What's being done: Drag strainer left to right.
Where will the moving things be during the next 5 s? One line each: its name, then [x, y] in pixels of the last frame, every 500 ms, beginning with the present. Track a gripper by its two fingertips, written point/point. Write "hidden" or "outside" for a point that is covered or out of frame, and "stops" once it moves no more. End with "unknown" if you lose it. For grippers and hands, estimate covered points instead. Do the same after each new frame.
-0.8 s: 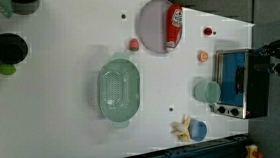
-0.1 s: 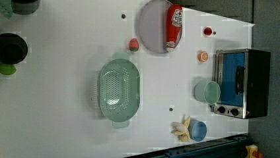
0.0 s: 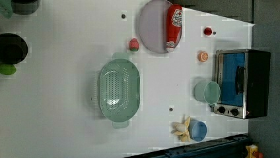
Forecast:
green oval strainer: [119, 90] [119, 90] [119, 90] [119, 90] [119, 90] [119, 90] [125, 89] [142, 86] [159, 85] [173, 83] [185, 84]
black robot gripper: outside outside [124, 103]/[136, 125] [119, 93]/[125, 115] [118, 86]/[121, 107] [122, 81]/[124, 102] [131, 78]/[132, 98] [147, 76]/[147, 95] [162, 75]/[162, 93] [175, 74]/[176, 92] [186, 76]/[187, 93]

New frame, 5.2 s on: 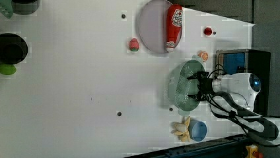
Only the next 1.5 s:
black robot gripper: [187, 79]/[188, 96] [191, 77]/[197, 94] [227, 77]/[235, 96] [254, 77]/[263, 99]

